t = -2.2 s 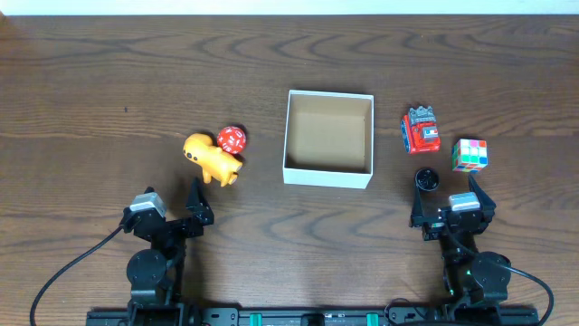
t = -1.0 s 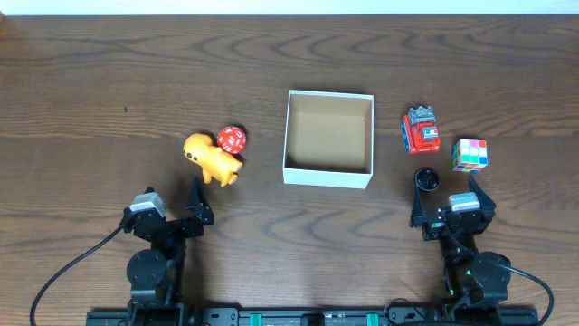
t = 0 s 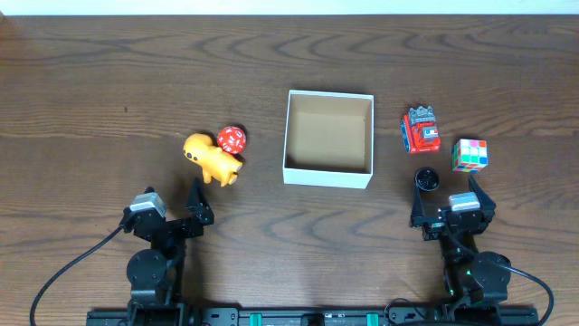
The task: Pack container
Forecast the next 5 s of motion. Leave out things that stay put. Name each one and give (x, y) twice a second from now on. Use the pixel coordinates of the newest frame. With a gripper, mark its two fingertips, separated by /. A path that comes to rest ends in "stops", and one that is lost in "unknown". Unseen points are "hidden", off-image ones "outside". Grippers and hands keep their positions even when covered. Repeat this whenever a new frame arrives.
robot's right gripper: (416, 185)/(468, 177) (416, 185)/(468, 177) (416, 185)/(468, 177) (416, 185)/(468, 177) (416, 185)/(468, 177) (416, 185)/(468, 177) (416, 185)/(468, 177) (416, 185)/(468, 177) (430, 169)/(483, 167) (436, 90)/(488, 91) (413, 80)/(459, 75)

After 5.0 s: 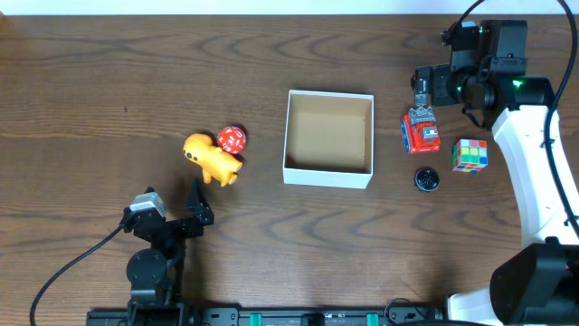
red toy truck: (421, 129) (421, 129) (421, 129) (421, 129) (421, 129) (421, 129) (421, 103) (416, 74) (351, 67) (324, 104) (339, 110)
robot's right gripper: (413, 80)/(459, 75) (405, 98)/(448, 94) (412, 110)/(453, 110) (404, 125)/(444, 122) (404, 133)/(443, 126) (404, 134)/(435, 131) (407, 133)/(434, 130) (402, 70)/(432, 66) (319, 59)/(346, 43) (318, 119)/(333, 91) (332, 117)/(345, 89)

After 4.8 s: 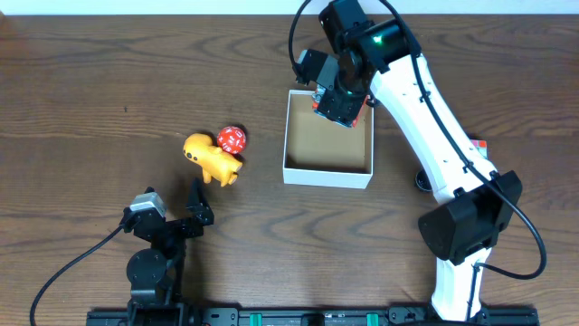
red toy truck: (339, 104) (339, 118) (341, 131) (346, 126) (347, 121) (344, 123) (347, 126) (350, 122) stops
white open box: (328, 139) (328, 139) (328, 139) (329, 139) (332, 139) (332, 139) (332, 139) (334, 139) (335, 136) (336, 133) (337, 129)
robot's right gripper: (330, 116)/(344, 87) (333, 128)/(344, 99) (336, 147)/(342, 120) (344, 140)/(351, 113) (342, 134)/(347, 107) (340, 138)/(345, 111) (345, 141)/(349, 115) (348, 137)/(352, 111) (347, 139)/(352, 108) (344, 134)/(350, 100) (327, 119)/(331, 104)

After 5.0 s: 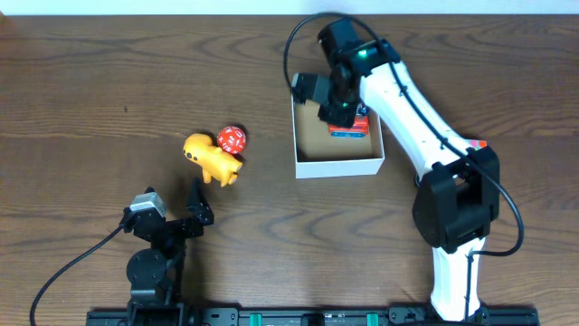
robot's right gripper: (327, 119)/(331, 104) (333, 141)/(333, 141) (346, 145)/(346, 145) (354, 138)/(354, 138) (358, 135)/(358, 135) (359, 128)/(359, 128) (362, 113)/(362, 113) (358, 113)/(358, 113) (340, 91)/(346, 85) (451, 107)/(494, 106) (487, 115)/(540, 123)

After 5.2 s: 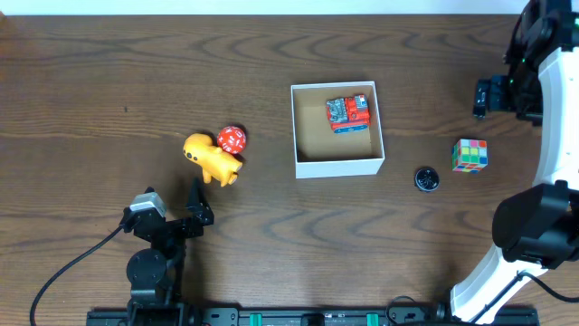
multicolored puzzle cube: (470, 156) (470, 156) (470, 156) (469, 156) (468, 156) (464, 152) (454, 139) (423, 72) (367, 73) (311, 75) (315, 92)
robot's right gripper: (480, 117)/(532, 123) (459, 146)/(506, 148) (454, 150)/(497, 149) (453, 150)/(487, 152) (449, 153)/(482, 157) (454, 155)/(476, 158) (443, 138)/(465, 143) (413, 71)/(436, 73) (342, 57)/(364, 56) (301, 75)/(324, 72) (306, 92)/(329, 91)

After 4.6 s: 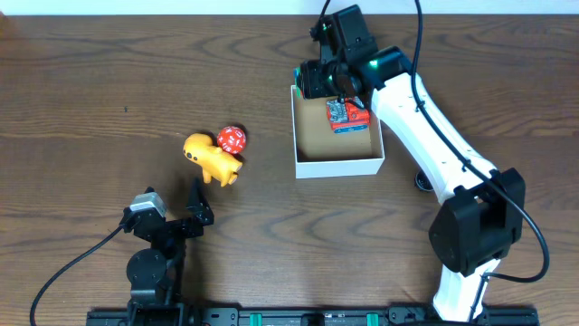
multicolored puzzle cube: (310, 81) (317, 94) (315, 105) (310, 113) (307, 119) stops
robot's right gripper: (301, 81)/(323, 79) (306, 95)/(328, 94) (303, 106)/(325, 105) (299, 115)/(320, 114) (295, 113)/(322, 112) (330, 84)/(363, 86) (411, 111)/(459, 120) (416, 149)/(461, 158) (408, 165)/(451, 174) (403, 173)/(444, 182) (408, 173)/(436, 180)

